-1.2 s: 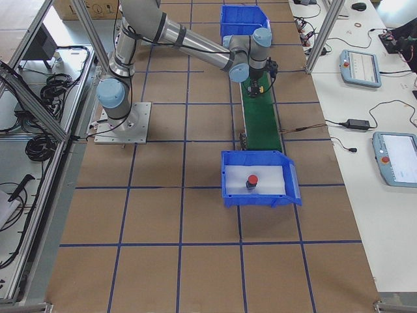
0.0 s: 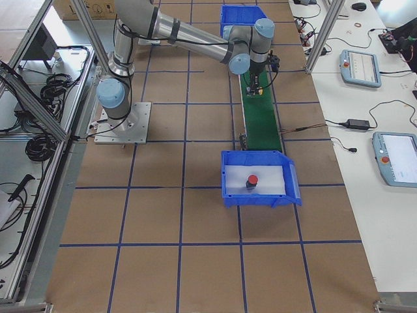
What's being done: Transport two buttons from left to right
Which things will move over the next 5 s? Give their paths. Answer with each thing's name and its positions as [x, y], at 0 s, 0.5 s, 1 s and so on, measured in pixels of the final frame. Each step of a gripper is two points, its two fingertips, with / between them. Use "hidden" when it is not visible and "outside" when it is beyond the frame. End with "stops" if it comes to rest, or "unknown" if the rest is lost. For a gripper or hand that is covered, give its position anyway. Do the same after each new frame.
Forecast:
yellow push button: [255, 91] [257, 116] [259, 142] [261, 160] [265, 165] [268, 171] [270, 175] stops
robot gripper: [253, 94]/[252, 89] [255, 120]/[254, 115] [257, 146]/[256, 141] [260, 163]/[258, 158] [264, 169]/[262, 164] [267, 175]/[265, 170] [269, 179]/[267, 173] [270, 181]/[267, 174] [270, 178]/[266, 169] [269, 155]/[266, 146] [269, 132]/[265, 123]

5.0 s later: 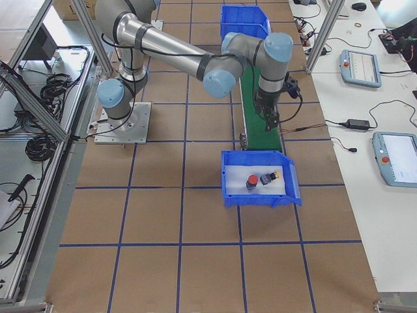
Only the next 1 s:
robot gripper: [269, 130]/[265, 121] [259, 94]/[256, 85] [251, 67]/[249, 59]

